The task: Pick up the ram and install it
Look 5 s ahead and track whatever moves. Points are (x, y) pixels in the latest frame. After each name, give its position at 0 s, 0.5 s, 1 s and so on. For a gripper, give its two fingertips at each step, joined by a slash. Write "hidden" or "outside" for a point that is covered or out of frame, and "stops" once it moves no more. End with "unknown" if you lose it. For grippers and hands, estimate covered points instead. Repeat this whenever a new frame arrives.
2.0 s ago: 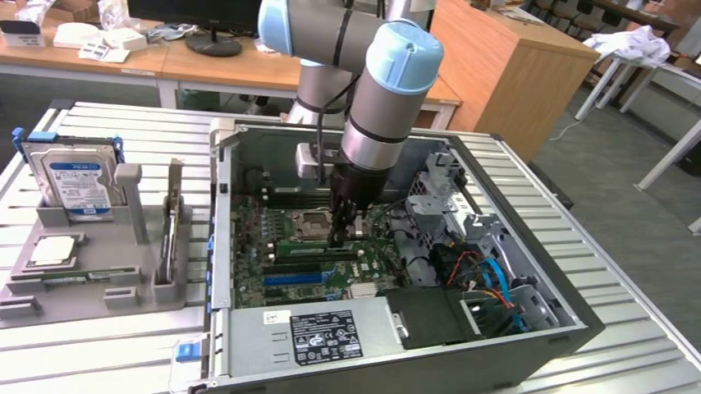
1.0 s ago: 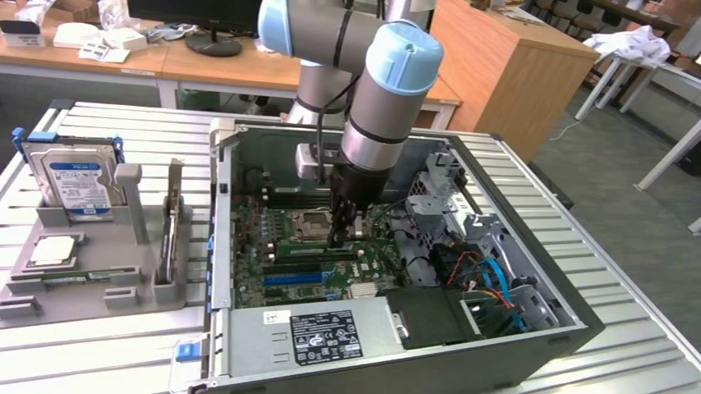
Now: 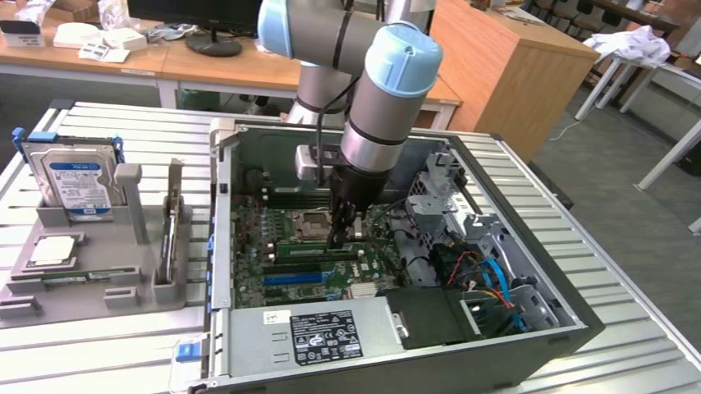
gripper: (334, 246)/(334, 247) (334, 246)/(334, 247) (333, 247)/(334, 248) (333, 247)/(333, 248) (333, 247)/(333, 248) (332, 244)/(334, 252) (332, 244)/(334, 252) (333, 242)/(335, 250) (335, 238)/(337, 245) (337, 232)/(339, 240) (339, 226)/(341, 233)

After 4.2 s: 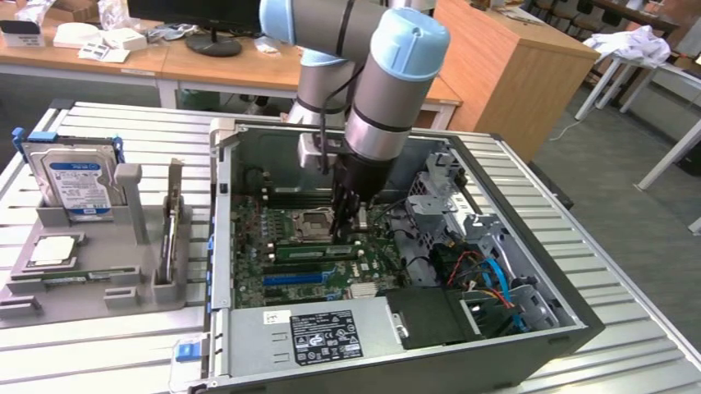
gripper: (335, 236)/(337, 243) (338, 230)/(340, 237) (340, 223)/(342, 230) (343, 215)/(345, 223) (346, 207)/(349, 215) (350, 199)/(352, 206) (352, 192)/(354, 199) (354, 186)/(356, 194) (355, 182)/(358, 190) stops

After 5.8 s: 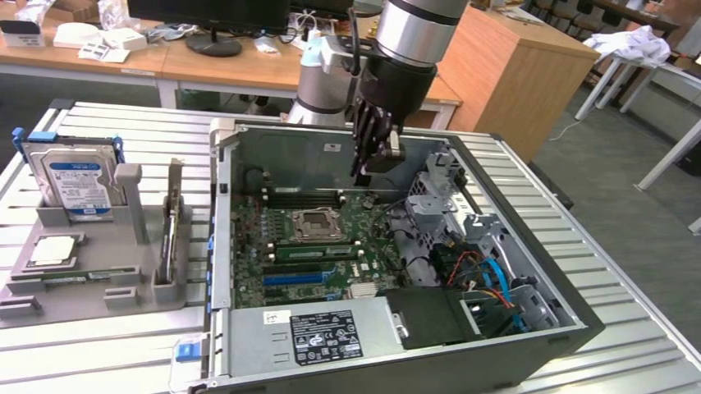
gripper: (357, 176)/(359, 184) (357, 176)/(359, 184) (357, 176)/(359, 184) (358, 180)/(358, 180) (358, 180)/(358, 180) (364, 180)/(365, 180) (373, 180)/(373, 180) (379, 180)/(379, 180) stops

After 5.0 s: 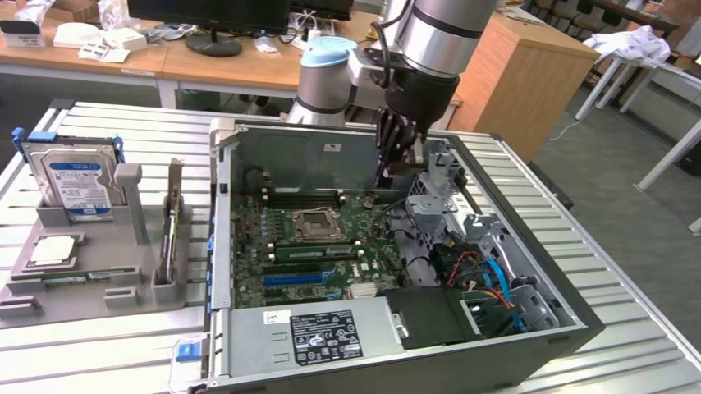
gripper: (381, 185)/(381, 185) (380, 185)/(381, 185) (380, 186)/(380, 186) (379, 191)/(379, 191) (377, 195)/(377, 196) (375, 200)/(376, 200) (374, 204)/(374, 204) (373, 207)/(373, 207) (372, 210)/(372, 210) (371, 213)/(371, 213) (369, 218)/(369, 218)

